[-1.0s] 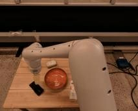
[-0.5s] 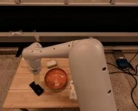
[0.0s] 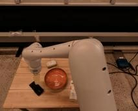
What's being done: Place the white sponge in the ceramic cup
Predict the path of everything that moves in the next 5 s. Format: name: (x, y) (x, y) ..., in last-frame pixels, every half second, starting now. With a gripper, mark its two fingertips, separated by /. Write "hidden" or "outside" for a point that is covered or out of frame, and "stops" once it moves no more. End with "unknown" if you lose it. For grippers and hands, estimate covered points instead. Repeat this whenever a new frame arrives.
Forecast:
white sponge: (52, 64) (52, 64) (52, 64) (52, 64) (52, 64) (52, 64) (51, 64) (51, 63) (51, 62) (48, 60) (40, 58)
robot's right gripper: (36, 85)/(36, 74) (36, 85)/(36, 74) (36, 85)/(36, 74) (38, 82)/(37, 71) (44, 74)/(43, 64) (45, 69)/(44, 61) (46, 70)/(45, 61) (48, 69)/(46, 62) (47, 66)/(47, 63) (44, 62)/(43, 59) (34, 62)/(33, 59)

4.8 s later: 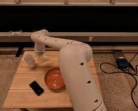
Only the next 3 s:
white sponge: (44, 59) (34, 57) (31, 57) (29, 56) (27, 56) (28, 57) (29, 58)
robot's right gripper: (38, 62)/(37, 59) (29, 61)/(27, 58) (23, 59)/(21, 56) (23, 59)/(20, 55) (24, 62)/(19, 52) (24, 63)/(19, 52) (25, 63)/(20, 52)

